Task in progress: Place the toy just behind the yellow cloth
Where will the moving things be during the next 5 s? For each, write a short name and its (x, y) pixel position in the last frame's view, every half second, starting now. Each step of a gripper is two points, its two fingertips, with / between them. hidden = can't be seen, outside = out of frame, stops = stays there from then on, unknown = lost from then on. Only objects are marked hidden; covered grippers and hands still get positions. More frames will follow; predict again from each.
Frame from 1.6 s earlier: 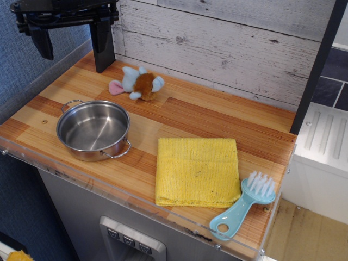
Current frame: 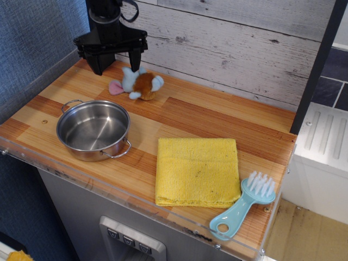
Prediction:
blue and brown plush elephant: (137, 84) (134, 82) (132, 81) (134, 70) (139, 51) (188, 62) (223, 88) (234, 116) (237, 121) stops
black robot gripper: (99, 74)/(135, 71) (110, 76)/(137, 73) (119, 76)/(135, 74) (122, 64)/(136, 62) (127, 44)/(141, 42) (176, 53)/(190, 53) (211, 77)/(225, 79) (224, 104)/(238, 107) (224, 110)/(244, 113) (213, 104)/(246, 110) (207, 86)/(249, 94)

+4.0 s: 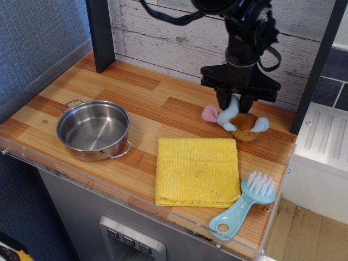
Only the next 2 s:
black robot gripper: (224, 110)/(244, 113) (213, 104)/(246, 110) (207, 86)/(249, 94) (206, 50)/(251, 59) (199, 30)/(247, 38)

